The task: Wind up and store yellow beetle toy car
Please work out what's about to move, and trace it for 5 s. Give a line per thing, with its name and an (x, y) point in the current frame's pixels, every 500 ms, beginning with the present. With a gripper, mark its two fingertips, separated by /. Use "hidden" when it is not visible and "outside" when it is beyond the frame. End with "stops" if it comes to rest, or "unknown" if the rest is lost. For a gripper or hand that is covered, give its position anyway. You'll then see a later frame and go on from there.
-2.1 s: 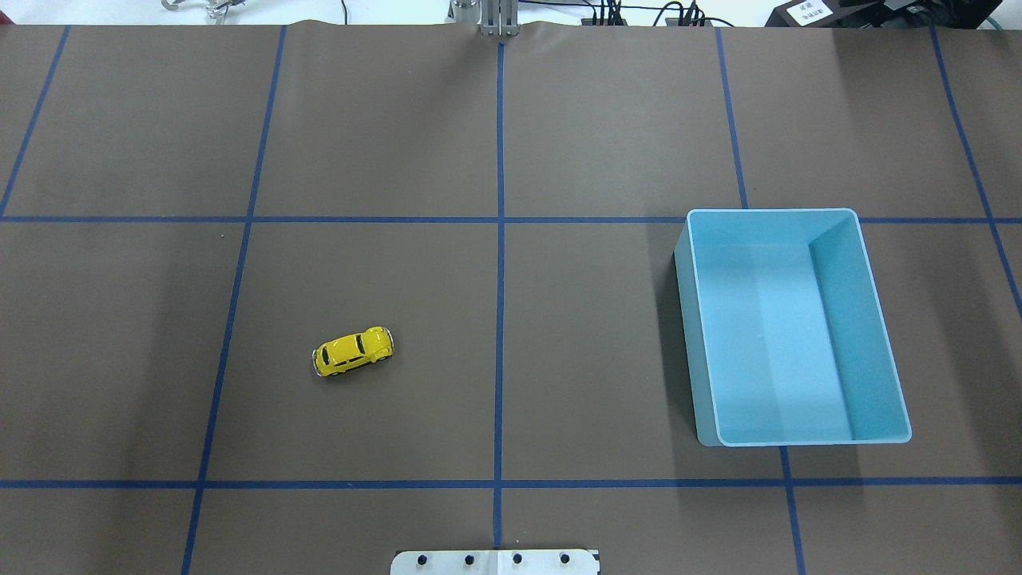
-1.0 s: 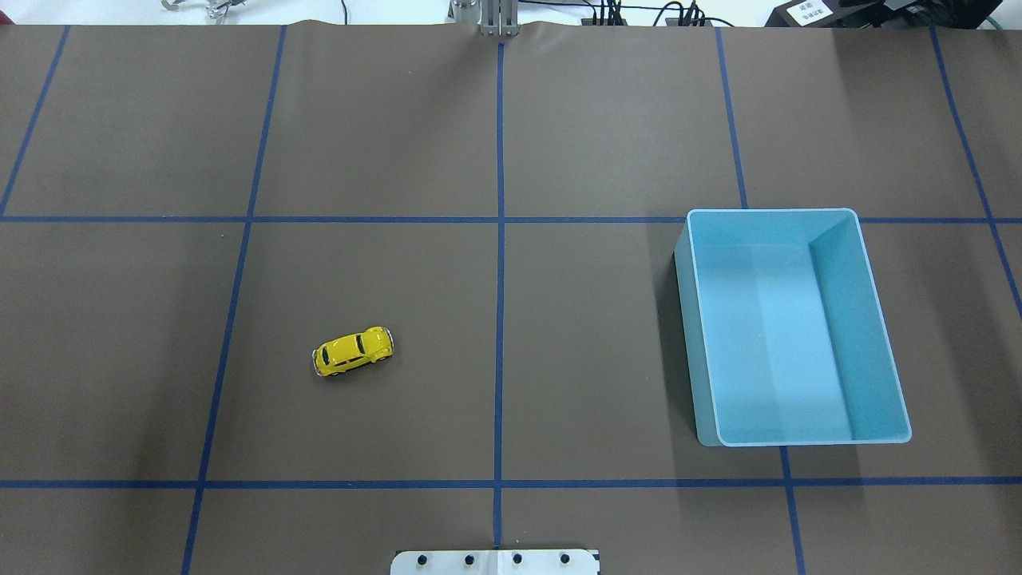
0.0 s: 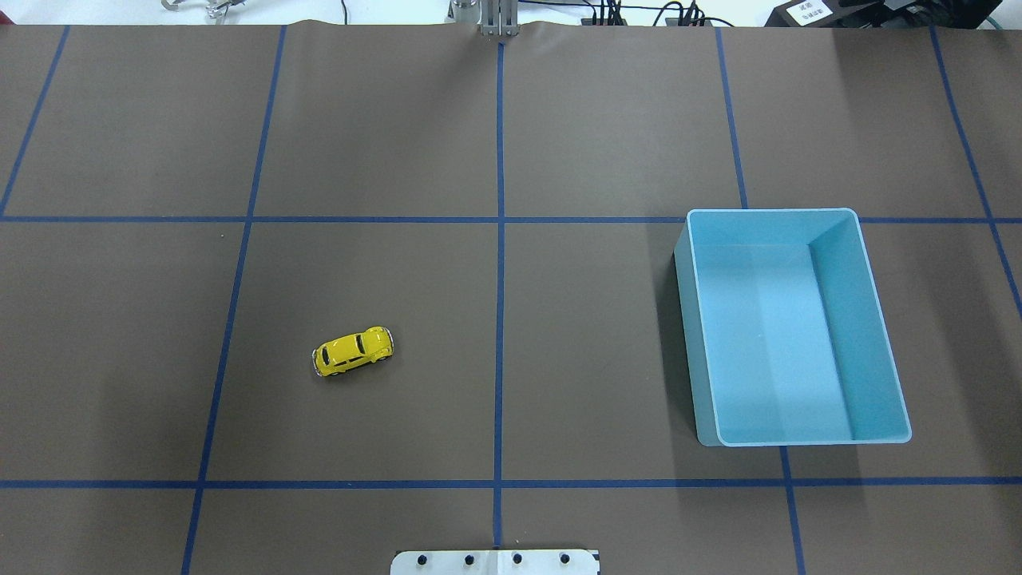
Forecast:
robot's left gripper: outside (28, 246)/(68, 285) (178, 273)/(206, 326) (253, 295)/(275, 356) (283, 283)/(303, 346) (342, 300)/(352, 360) (371, 310)/(379, 368) (367, 307)/(383, 364) (373, 310)/(390, 365) (371, 310)/(386, 363) (366, 308)/(378, 357)

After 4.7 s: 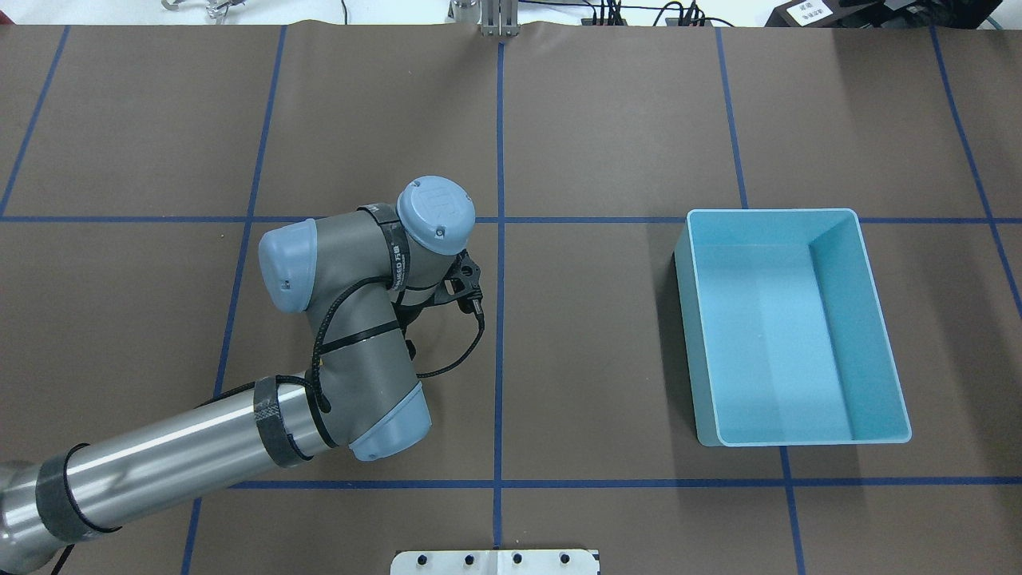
yellow beetle toy car: hidden hidden hidden hidden hidden hidden (283, 287) (278, 294) (271, 305) (254, 317) (233, 329)
robot's left gripper: (368, 308)/(381, 359) (364, 311)/(376, 359) (363, 315)/(374, 360) (366, 327)/(374, 359) (374, 332)/(382, 361) (348, 286)/(348, 316) (318, 262)/(310, 294) (291, 282)/(284, 314) (289, 289)/(279, 321) (268, 303)/(258, 334) (253, 310)/(242, 340)

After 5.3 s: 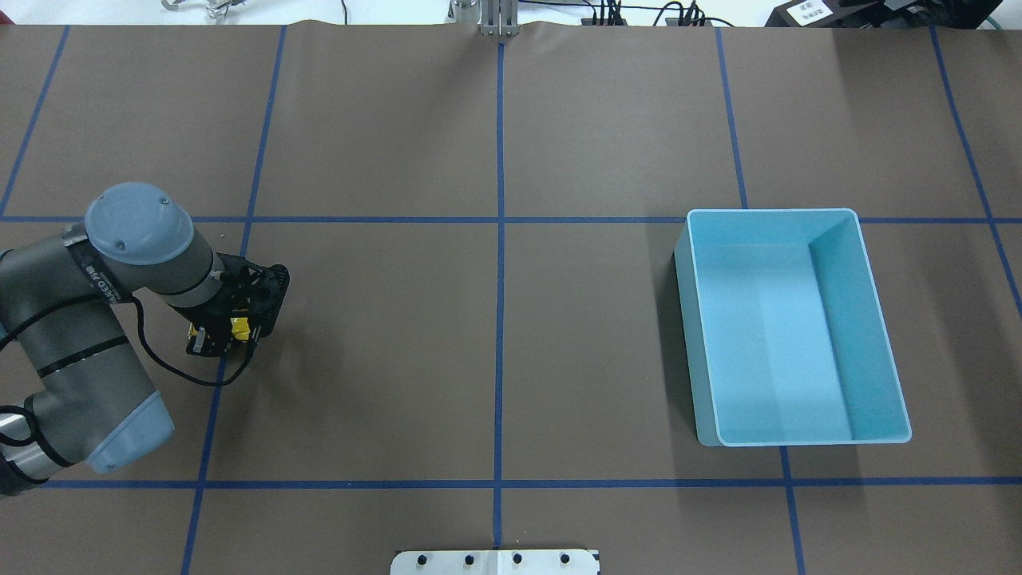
yellow beetle toy car: (228, 331) (215, 332) (202, 334) (183, 338) (166, 342) (153, 344) (139, 346) (128, 348) (110, 348) (134, 348) (161, 348)
robot's left gripper: (250, 311)/(238, 341) (244, 311)/(232, 341) (228, 315)/(216, 345) (210, 319)/(198, 350) (194, 325)/(181, 355) (181, 327)/(168, 357) (169, 331)/(155, 362) (155, 333)/(141, 364) (139, 335)/(125, 365) (124, 331)/(109, 363) (107, 302)/(83, 358)

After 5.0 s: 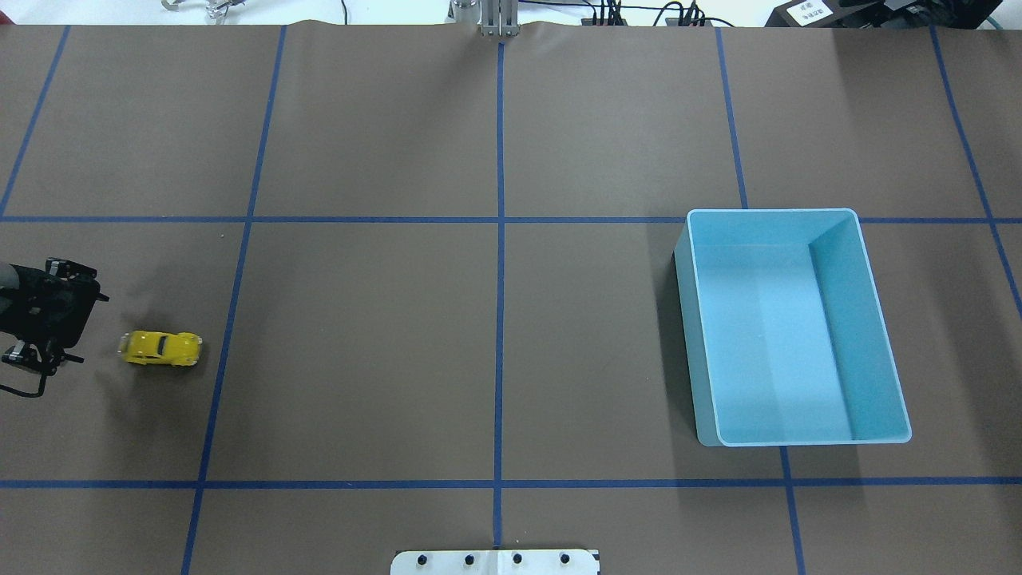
yellow beetle toy car: (161, 348) (425, 364) (605, 376) (618, 379) (631, 382) stops
robot's left gripper: (107, 302)/(83, 358) (79, 286)/(60, 343) (30, 276)/(45, 327) outside outside outside outside stops
robot's right gripper: outside outside outside outside outside (961, 261)/(1011, 230) (832, 330)/(875, 282) (786, 387)/(799, 314) (743, 365)/(744, 293) (694, 379)/(687, 311) (668, 409)/(657, 344)

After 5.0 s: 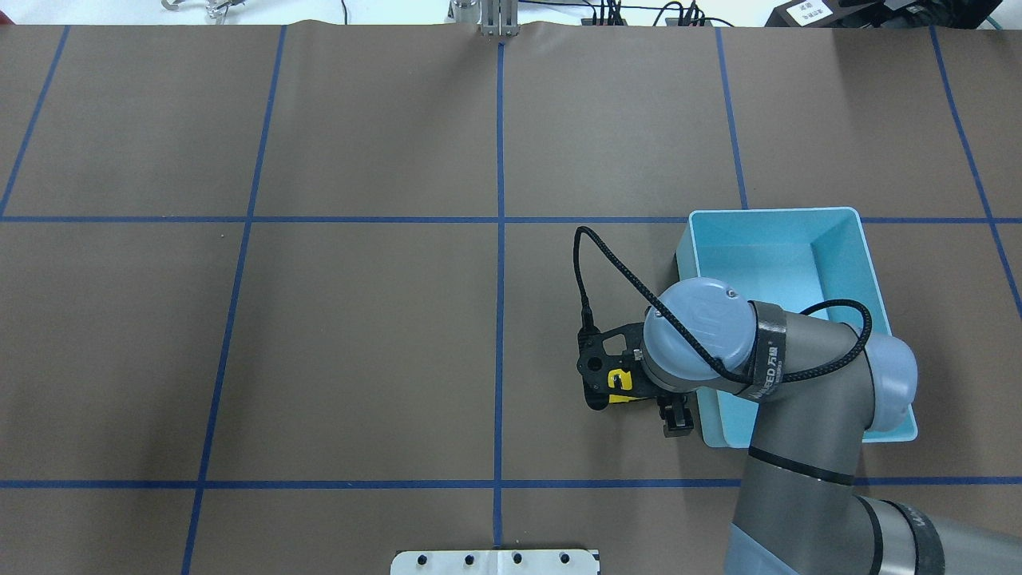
yellow beetle toy car: (637, 383) (637, 383) (637, 383) (637, 383) hidden hidden (631, 366) (664, 303) (808, 270) (800, 291) (782, 314)
robot's right gripper: (668, 409)/(657, 344) (654, 402)/(643, 338) (643, 400)/(633, 339) (643, 409)/(632, 347) (642, 412)/(632, 351) (641, 403)/(634, 362) (621, 384)/(617, 354) (665, 314)/(659, 280) (818, 284)/(805, 250) (809, 304)/(797, 274) (772, 338)/(763, 309)

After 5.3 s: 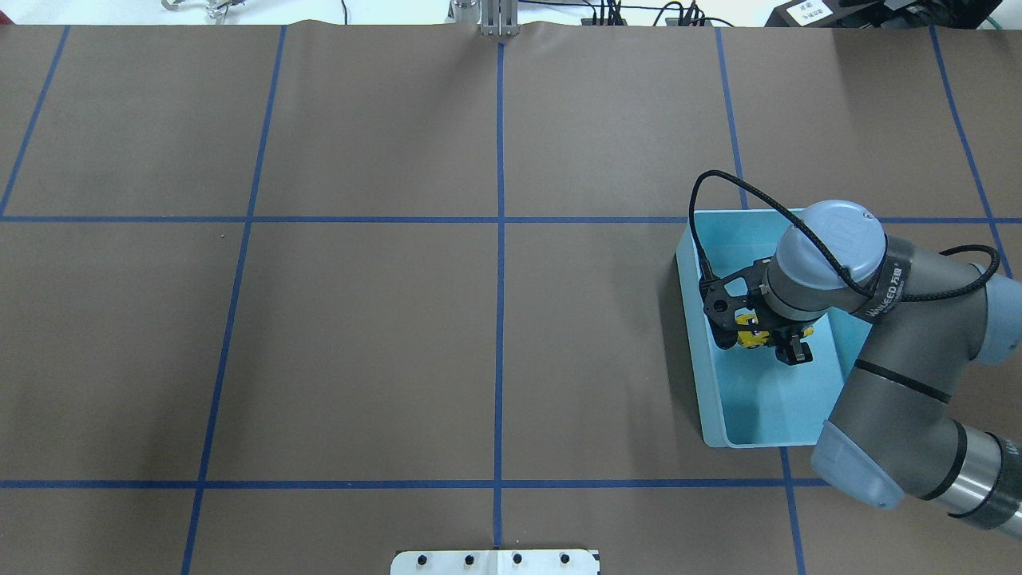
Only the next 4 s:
robot's right gripper: (774, 342)/(765, 313) (780, 356)/(762, 300) (814, 297)/(805, 232) (927, 216)/(972, 162) outside outside outside stops

